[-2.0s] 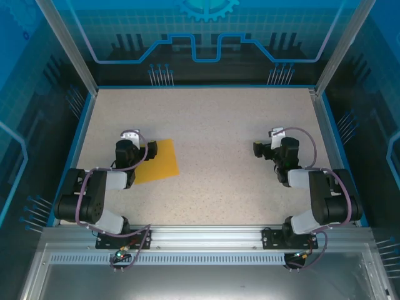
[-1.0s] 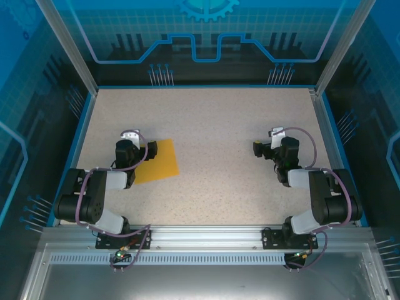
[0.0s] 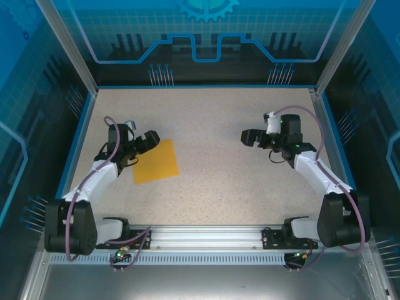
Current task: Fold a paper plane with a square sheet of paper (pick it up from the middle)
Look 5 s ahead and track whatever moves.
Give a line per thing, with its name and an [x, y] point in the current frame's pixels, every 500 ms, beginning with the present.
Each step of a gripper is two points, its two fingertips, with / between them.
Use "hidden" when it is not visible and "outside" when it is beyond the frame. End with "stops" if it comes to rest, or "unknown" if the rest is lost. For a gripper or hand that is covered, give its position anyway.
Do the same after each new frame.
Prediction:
orange square paper sheet: [154, 161] [158, 161] [166, 161] [173, 163] [180, 164] [198, 167] [206, 169] [208, 171] stops
robot's left gripper: [139, 146]/[156, 137] [155, 166]/[171, 157] [184, 163]/[200, 156] [181, 150]/[199, 142] [145, 161]/[163, 151] [147, 161]/[164, 152] [150, 163]/[168, 155] [152, 165]/[169, 158] [153, 167]/[169, 160] [152, 171]/[170, 164] [153, 171]/[170, 164]
robot's right gripper: [242, 135]/[258, 136] [225, 149]/[241, 148] [233, 163]/[251, 164] [220, 160]/[234, 164] [174, 166]/[189, 166] [198, 170]/[211, 171] [201, 166]/[215, 165] [203, 157]/[215, 160] [206, 162]/[223, 164] [198, 170]/[219, 166] [198, 176]/[218, 171]

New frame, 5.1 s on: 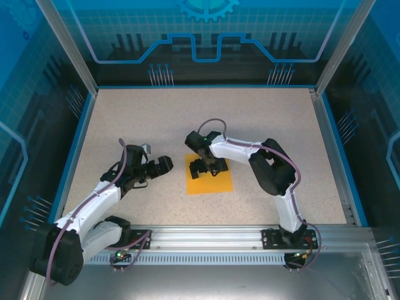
orange square paper sheet: [209, 172] [209, 172] [209, 172] [209, 172] [209, 172] [209, 172] [209, 172] [208, 172] [207, 172] [201, 169] [196, 164]
robot's right gripper: [198, 177]/[219, 172] [201, 176]/[219, 172] [200, 175]/[219, 172] [197, 174]/[217, 170] [199, 174]/[216, 171] [200, 174]/[215, 171] [199, 173]/[216, 170] [197, 177]/[216, 173] [201, 176]/[212, 174] [205, 169]/[209, 169] [202, 156]/[207, 158]

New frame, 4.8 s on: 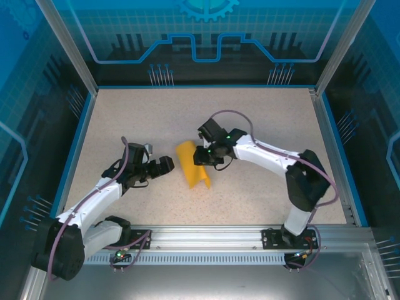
orange square paper sheet: [194, 164] [200, 166] [205, 167] [210, 169] [210, 172] [209, 171] [209, 172] [210, 172] [206, 165] stops
robot's left gripper: [154, 172]/[171, 165] [170, 170]/[184, 161] [193, 165]/[206, 158] [208, 164]/[210, 163] [208, 172]/[209, 171] [209, 167]/[210, 167] [206, 173]/[208, 172] [206, 173]/[208, 172] [193, 172]/[201, 167] [176, 168]/[188, 163] [182, 173]/[192, 168]
robot's right gripper: [197, 163]/[202, 163] [213, 170]/[219, 172] [216, 168]/[223, 171] [217, 168]/[226, 172] [213, 165]/[222, 172] [213, 166]/[224, 175] [210, 169]/[221, 178] [211, 172]/[218, 176] [210, 168]/[215, 171] [202, 154]/[207, 157] [207, 164]/[215, 167]

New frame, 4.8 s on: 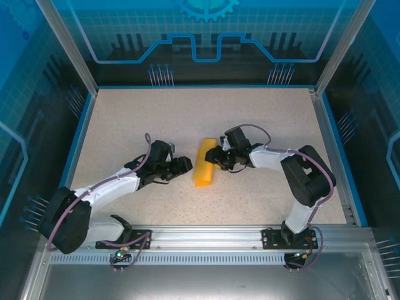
robot's left gripper: [180, 171]/[191, 166] [185, 171]/[194, 166] [185, 170]/[194, 166] [185, 170]/[194, 166] [186, 169]/[194, 165] [187, 169]/[194, 165] [188, 169]/[194, 166] [196, 166]/[197, 166] [201, 166]/[201, 165] stops
robot's right gripper: [205, 160]/[212, 164] [208, 165]/[217, 168] [210, 169]/[221, 172] [209, 168]/[221, 172] [209, 168]/[221, 172] [209, 169]/[222, 172] [209, 169]/[222, 172] [209, 169]/[222, 172] [209, 169]/[222, 172] [209, 169]/[222, 172] [218, 163]/[224, 165]

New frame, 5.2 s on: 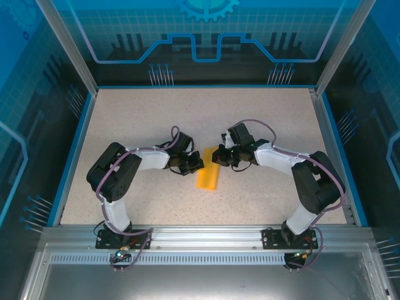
robot's right gripper: [212, 161]/[212, 161] [212, 169]/[212, 169] [214, 173]/[214, 173] [216, 176]/[216, 176] [214, 177]/[214, 177] [215, 180]/[215, 180] [214, 186]/[214, 186] [212, 187]/[212, 187] [213, 189]/[213, 189] [215, 186]/[215, 186] [217, 171]/[217, 171]

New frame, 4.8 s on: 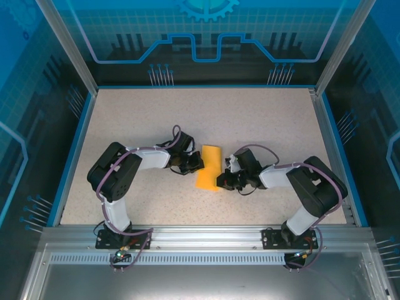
robot's right gripper: [216, 185]/[216, 185] [216, 171]/[216, 171] [217, 168]/[217, 168] [219, 166]/[219, 166] [218, 159]/[218, 159] [219, 160]/[219, 160] [219, 153]/[219, 153] [219, 153]/[219, 153] stops

